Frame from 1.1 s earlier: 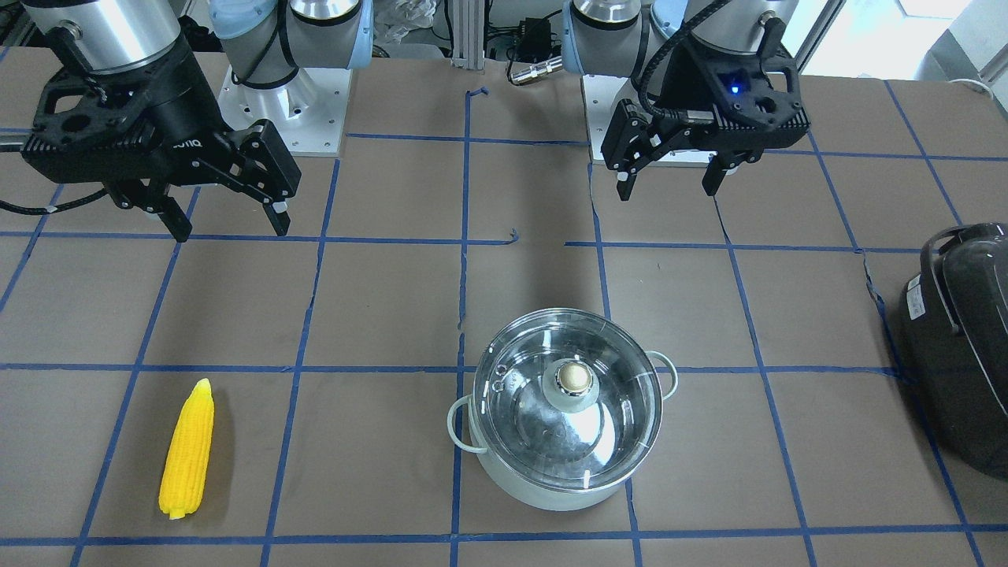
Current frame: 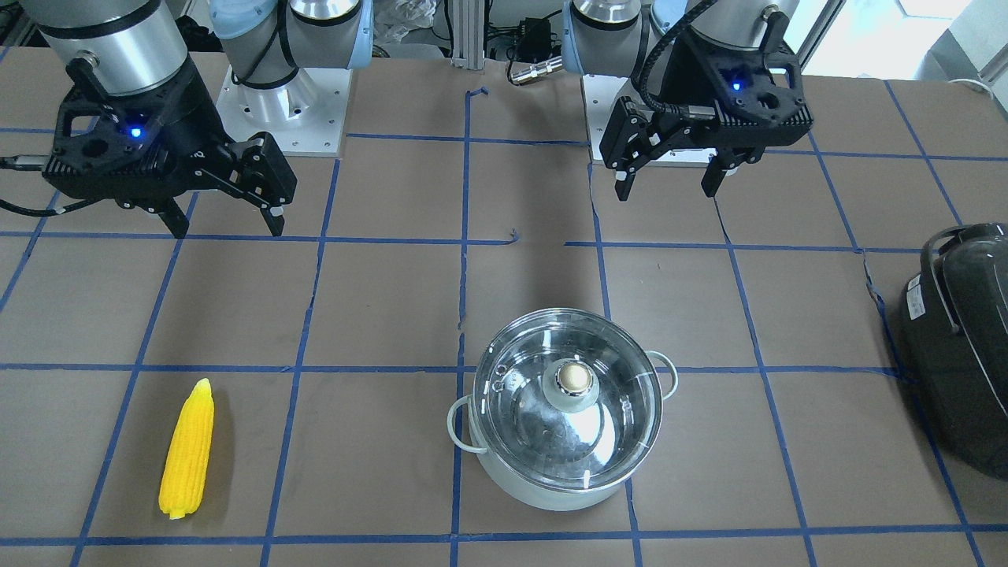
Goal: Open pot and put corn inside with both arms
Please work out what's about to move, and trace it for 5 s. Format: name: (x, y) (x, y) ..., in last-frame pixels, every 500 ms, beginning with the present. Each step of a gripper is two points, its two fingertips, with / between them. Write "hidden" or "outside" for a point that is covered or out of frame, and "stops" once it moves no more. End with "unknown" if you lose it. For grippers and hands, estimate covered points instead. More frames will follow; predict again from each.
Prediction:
yellow corn cob: (187, 449) (187, 449) (187, 449) (187, 449) (187, 449) (187, 449) (187, 449) (187, 450) (187, 453) (224, 447) (330, 424)
glass pot lid with knob: (567, 397) (567, 397) (567, 397) (567, 397) (567, 397) (567, 397) (567, 397) (602, 408) (668, 428) (758, 430) (806, 415)
robot's left gripper: (701, 193)/(622, 196) (701, 191)/(622, 195) (685, 255)/(607, 260) (658, 398)/(578, 407) (618, 417)/(546, 421) (612, 383)/(542, 385) (605, 381)/(541, 383) (590, 384)/(553, 385) (660, 412)/(618, 414) (816, 428)/(775, 429) (836, 411)/(803, 412)
robot's right gripper: (277, 231)/(189, 233) (274, 234)/(186, 235) (265, 263)/(175, 264) (238, 376)/(154, 373) (208, 453)/(133, 456) (191, 480)/(119, 486) (206, 471)/(137, 476) (211, 461)/(149, 466) (200, 466)/(169, 468) (216, 463)/(191, 466) (363, 434)/(339, 437)

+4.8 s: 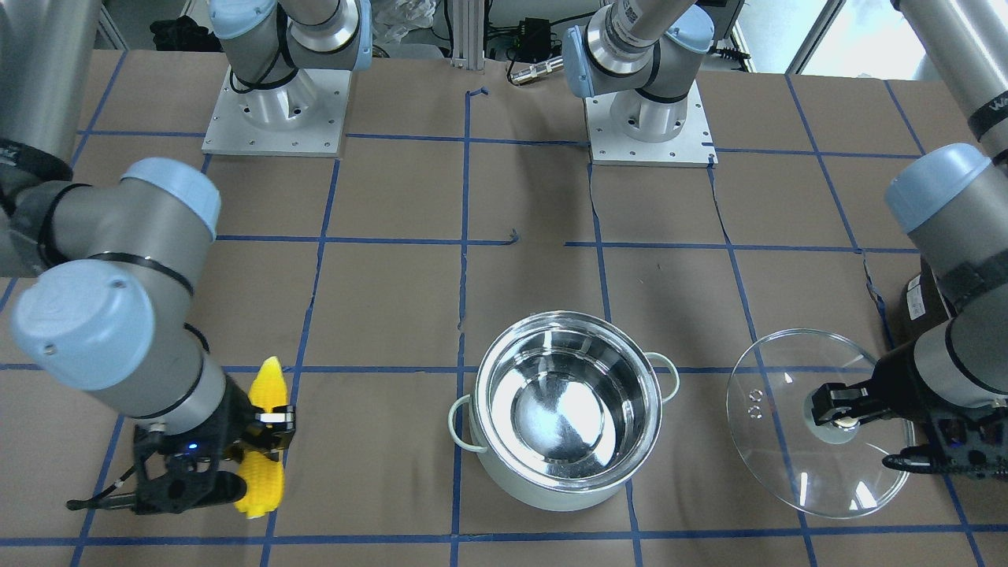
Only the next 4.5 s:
yellow corn cob: (263, 439) (421, 403) (542, 380) (569, 387) (565, 402) (562, 414) stops
glass pot lid with knob: (821, 422) (785, 405) (761, 395) stops
robot's left gripper: (850, 418)/(814, 419) (802, 395)/(772, 397) (797, 387)/(757, 388) (823, 355)/(765, 353) (808, 241)/(747, 236) (775, 180)/(704, 179) (703, 184)/(623, 184) (697, 204)/(616, 200) (692, 201)/(612, 196) (691, 197)/(612, 192)
robot's right gripper: (278, 452)/(252, 456) (458, 404)/(433, 406) (560, 378)/(537, 381) (579, 392)/(557, 394) (582, 400)/(555, 404) (599, 397)/(536, 405) (540, 403)/(466, 412) (348, 391)/(266, 402) (263, 251)/(170, 259) (280, 211)/(187, 222)

